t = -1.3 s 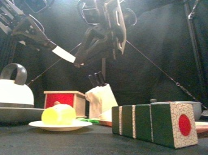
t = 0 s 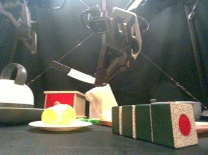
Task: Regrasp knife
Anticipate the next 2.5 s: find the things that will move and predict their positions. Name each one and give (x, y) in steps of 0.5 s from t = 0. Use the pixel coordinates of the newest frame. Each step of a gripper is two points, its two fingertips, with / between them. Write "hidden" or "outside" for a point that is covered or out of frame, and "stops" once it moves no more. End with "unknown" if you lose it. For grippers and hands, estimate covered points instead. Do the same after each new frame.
toy knife with black handle and white blade: (76, 73) (75, 71) (69, 65) (68, 63) stops
left gripper: (22, 36)/(34, 53) (43, 29)/(55, 45) (41, 40)/(54, 57) (42, 46)/(55, 65) (47, 50)/(56, 65) (51, 53)/(55, 62)
right gripper: (97, 84)/(102, 85) (95, 83)/(100, 84) (90, 78)/(95, 79) (88, 76)/(93, 78) stops

